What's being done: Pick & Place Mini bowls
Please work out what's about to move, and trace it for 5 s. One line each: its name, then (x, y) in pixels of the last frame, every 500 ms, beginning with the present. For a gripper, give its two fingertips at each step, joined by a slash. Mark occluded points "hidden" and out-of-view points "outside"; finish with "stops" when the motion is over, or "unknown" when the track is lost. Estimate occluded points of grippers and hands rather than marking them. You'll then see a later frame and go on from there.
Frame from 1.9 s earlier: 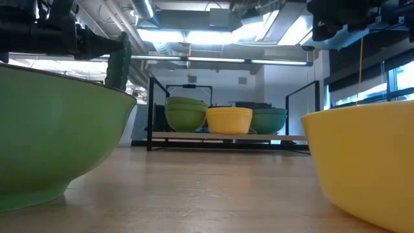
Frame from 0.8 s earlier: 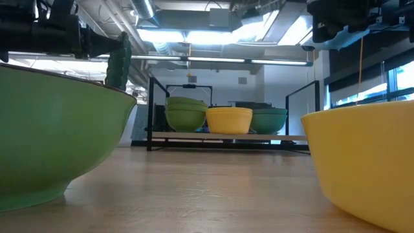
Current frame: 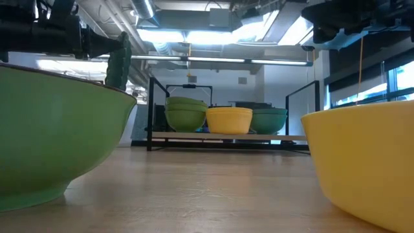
teal bowl with patterned interior: hidden hidden hidden hidden hidden hidden hidden hidden hidden (395, 34) (331, 34)
robot's right gripper: (307, 4)/(305, 6) (307, 5)/(305, 6) (304, 13)/(302, 14) (342, 15)/(339, 17) outside outside outside outside outside (380, 19)/(377, 21) (311, 36)/(310, 36)

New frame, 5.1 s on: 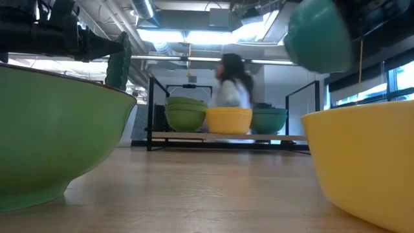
teal bowl with patterned interior: (320, 36) (296, 55) (298, 62) (299, 69) (299, 72) (300, 75) (300, 82) (294, 81) (268, 59) (250, 36) (255, 71)
robot's right gripper: (306, 42)/(305, 43) (291, 58)/(290, 59) (293, 72)/(292, 73) (293, 73)/(293, 74) (294, 76)/(293, 76) (294, 76)/(293, 77) (294, 84)/(293, 84) (288, 83)/(288, 83) (272, 63)/(272, 64) (253, 35)/(254, 35) (261, 74)/(261, 74)

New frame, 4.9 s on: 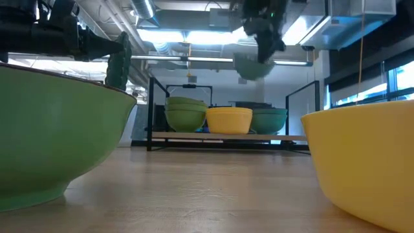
teal bowl with patterned interior: (254, 65) (262, 96) (264, 108) (267, 112) stops
robot's right gripper: (257, 65)/(258, 66) (267, 94)/(268, 94) (268, 105)/(269, 105) (271, 110)/(272, 110) (272, 112)/(274, 113) (267, 103)/(271, 104) (262, 96)/(262, 96) (268, 108)/(268, 108) (261, 94)/(261, 94) outside outside

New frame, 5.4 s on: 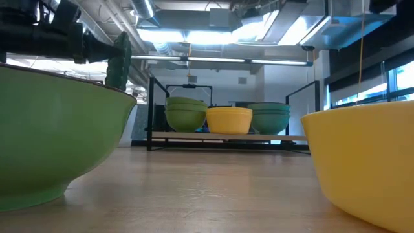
robot's left gripper: (124, 53)/(124, 53) (124, 55)/(124, 55) (124, 54)/(124, 54) (124, 56)/(124, 56) (123, 37)/(122, 36) (123, 46)/(123, 46) (119, 12)/(119, 12) outside outside (101, 47)/(78, 19) (125, 63)/(105, 45)
robot's right gripper: outside outside (361, 1)/(361, 1) (361, 2)/(360, 2) (361, 9)/(361, 10) (361, 8)/(361, 8) outside outside (362, 4)/(360, 5) (362, 5)/(360, 6) (362, 8)/(360, 9)

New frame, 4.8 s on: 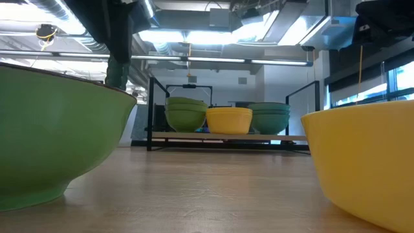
green bowl with floral interior: (42, 133) (42, 133) (43, 107) (36, 106) (65, 133) (72, 135) (69, 134) (65, 134) (89, 111) (131, 75) (173, 38)
robot's left gripper: (124, 58)/(103, 38) (97, 102)/(71, 90) (93, 141)/(68, 140) (81, 150)/(77, 150) (118, 116)/(117, 116) (119, 113)/(118, 113) (122, 120)/(109, 120) (117, 141)/(102, 142) (112, 93)/(111, 93) (155, 7)/(155, 6) (178, 36)/(178, 36)

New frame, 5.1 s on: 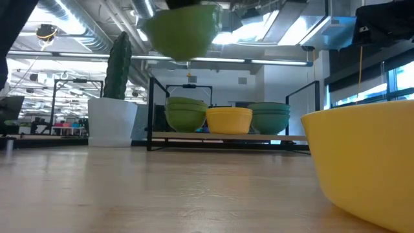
green bowl with floral interior: (182, 31) (189, 41) (197, 51) (196, 61) (189, 73) (187, 85) (187, 92) (187, 97) (186, 102) (186, 104) (186, 107)
robot's left gripper: (187, 42)/(187, 42) (209, 50)/(209, 50) (197, 54)/(197, 54) (189, 60)/(189, 60) (185, 69)/(185, 69) (180, 85)/(180, 85) (180, 92)/(180, 92) (182, 103)/(182, 103) (184, 101)/(186, 101) (181, 95)/(182, 97) (191, 85)/(191, 86)

